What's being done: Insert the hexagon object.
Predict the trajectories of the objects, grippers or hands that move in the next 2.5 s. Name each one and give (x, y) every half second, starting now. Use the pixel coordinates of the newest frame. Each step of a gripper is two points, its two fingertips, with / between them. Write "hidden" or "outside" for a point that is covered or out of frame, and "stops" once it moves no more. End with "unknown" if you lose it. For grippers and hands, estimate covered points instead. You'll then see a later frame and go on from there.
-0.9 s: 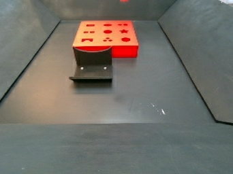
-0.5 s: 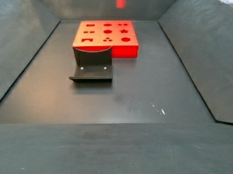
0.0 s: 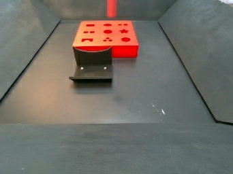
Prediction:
red hexagonal peg: (112, 8) (118, 14) (123, 16) (125, 19) (128, 20) (133, 20)
robot gripper: outside outside outside outside (124, 5)/(136, 5) (128, 7)/(141, 8)

